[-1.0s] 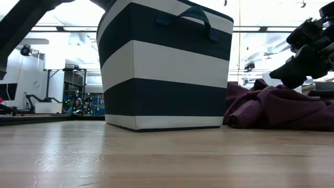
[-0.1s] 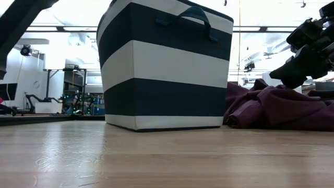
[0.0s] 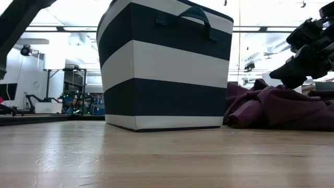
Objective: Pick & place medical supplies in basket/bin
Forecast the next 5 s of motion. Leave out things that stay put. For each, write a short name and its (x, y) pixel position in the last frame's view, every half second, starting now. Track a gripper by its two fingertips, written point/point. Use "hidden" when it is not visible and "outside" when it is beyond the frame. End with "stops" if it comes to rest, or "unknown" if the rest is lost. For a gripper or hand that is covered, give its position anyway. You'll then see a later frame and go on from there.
left gripper: (140, 6)/(124, 27) outside outside outside (85, 29)/(68, 60) (85, 36)/(67, 65) (84, 42)/(66, 69) (84, 50)/(65, 74) (85, 58)/(65, 79) (86, 67)/(66, 84) (87, 72)/(67, 86)
right gripper: (270, 75)/(289, 88) (270, 75)/(288, 87) (268, 59)/(284, 79) (265, 44)/(280, 70) (263, 36)/(277, 65) (260, 41)/(276, 64) (258, 45)/(276, 64) (256, 48)/(275, 63) stops

